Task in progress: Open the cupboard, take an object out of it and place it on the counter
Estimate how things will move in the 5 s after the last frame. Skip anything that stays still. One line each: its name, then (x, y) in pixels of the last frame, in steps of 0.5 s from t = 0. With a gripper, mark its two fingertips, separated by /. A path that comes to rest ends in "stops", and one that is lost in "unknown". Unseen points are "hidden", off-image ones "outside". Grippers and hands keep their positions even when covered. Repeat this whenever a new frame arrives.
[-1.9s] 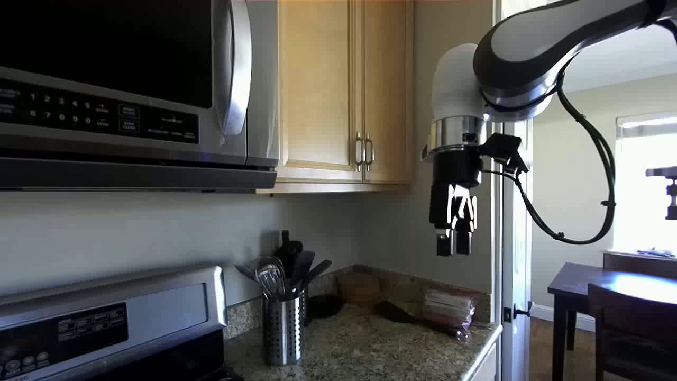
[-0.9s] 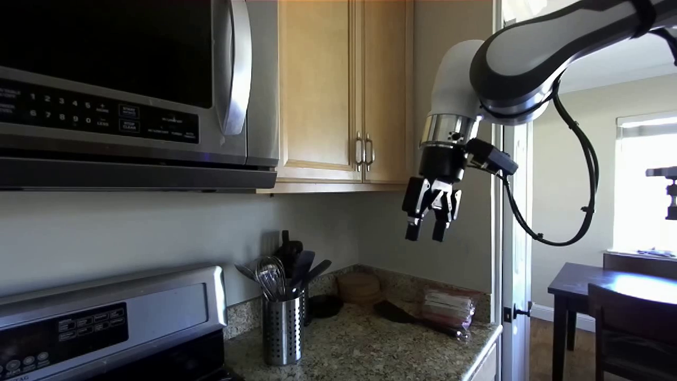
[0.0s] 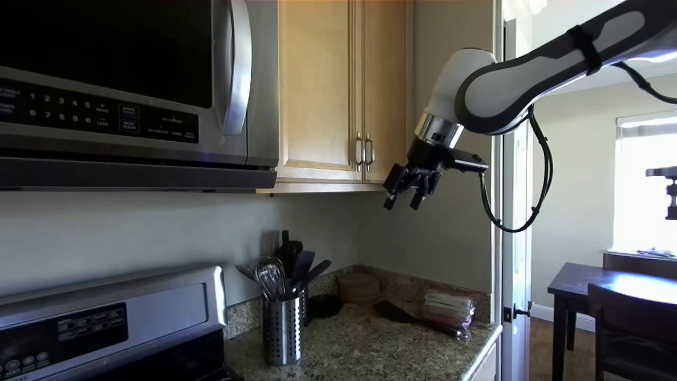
wooden cupboard door with metal handle: (320, 89) (320, 89) (320, 89) (320, 89) (320, 89) (320, 89) (321, 89) (321, 89) (325, 89) (335, 89) (344, 89)
gripper: (412, 207)/(388, 207) (412, 207)/(388, 208) (404, 191)/(381, 192) (392, 174)/(371, 174) (386, 162)/(367, 161) (377, 161)/(357, 159) (368, 163)/(354, 161) (364, 158)/(360, 158) (371, 158)/(367, 158) (390, 154)/(388, 154) (407, 145)/(405, 144)

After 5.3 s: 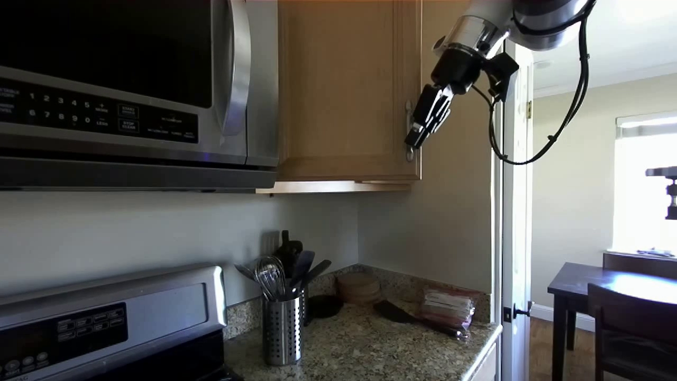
wooden cupboard door with metal handle: (349, 89) (350, 89) (350, 89) (350, 89) (348, 89) (342, 88) (317, 88) stops
gripper: (414, 147)/(409, 144) (448, 171)/(434, 171) (458, 168)/(438, 172) (419, 173)/(404, 174) (393, 159)/(389, 159) (368, 137)/(367, 136) (363, 147)/(355, 145) (369, 160)/(350, 158) (370, 159)/(348, 156) (354, 152)/(333, 149) (328, 158)/(309, 155)

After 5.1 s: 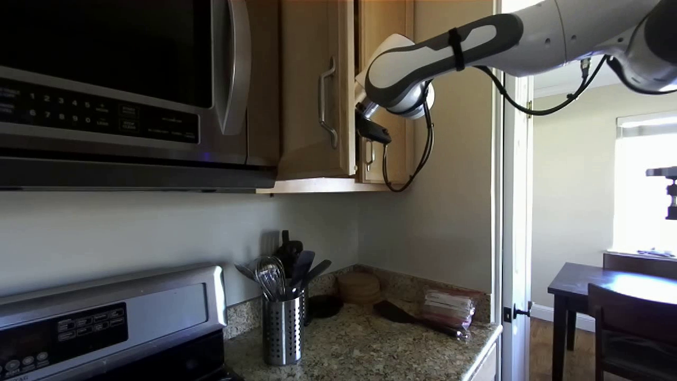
gripper: (326, 159)/(306, 156) (314, 163)/(295, 161) (308, 167)/(290, 165) (306, 168)/(287, 167) (303, 173)/(285, 173) (302, 176)/(285, 178) (297, 175)/(281, 177) (295, 174)/(279, 178) (288, 175)/(280, 177) (283, 170)/(282, 170) (292, 162)/(286, 163)

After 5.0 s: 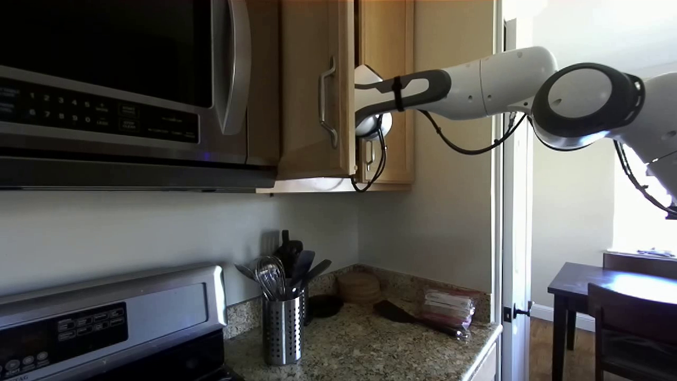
gripper: (292, 162)/(286, 163) (302, 164)/(288, 168) (302, 169)/(286, 174) (303, 174)/(286, 178) (302, 178)/(284, 178) (302, 178)/(284, 176) (301, 180)/(284, 178) (299, 180)/(283, 179) (293, 180)/(280, 180) (287, 180)/(282, 180) (279, 180)/(278, 180)

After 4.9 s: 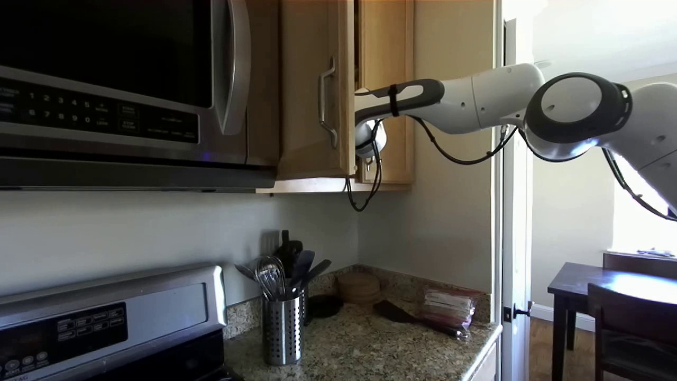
small packet with yellow clip: hidden hidden hidden hidden hidden (319, 177) (338, 189) (351, 213) (354, 256) (359, 299) (366, 334)
gripper: (280, 180)/(279, 180) (276, 179)/(275, 179) (280, 175)/(279, 175) (295, 165)/(294, 165) (310, 162)/(309, 161) (325, 166)/(323, 166) (345, 173)/(344, 173) (358, 197)/(357, 197) (357, 240)/(356, 241) (360, 286)/(359, 287) (369, 318)/(367, 320)

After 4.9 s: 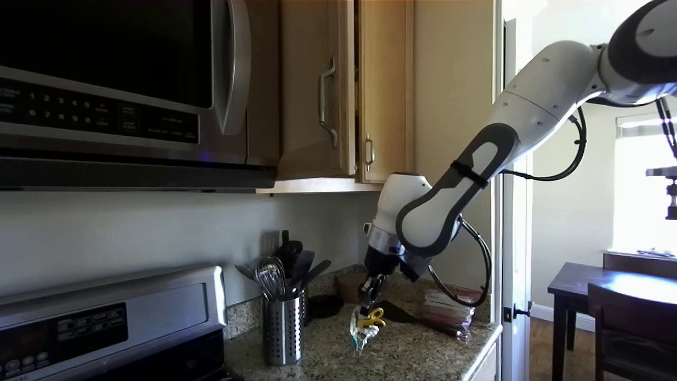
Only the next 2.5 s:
small packet with yellow clip: (364, 328) (372, 352) (372, 361) (375, 365) stops
gripper: (366, 311)/(364, 312) (373, 335)/(372, 336) (374, 350)/(371, 353) (372, 321)/(360, 332) (370, 270)/(351, 281) (372, 237)/(353, 245)

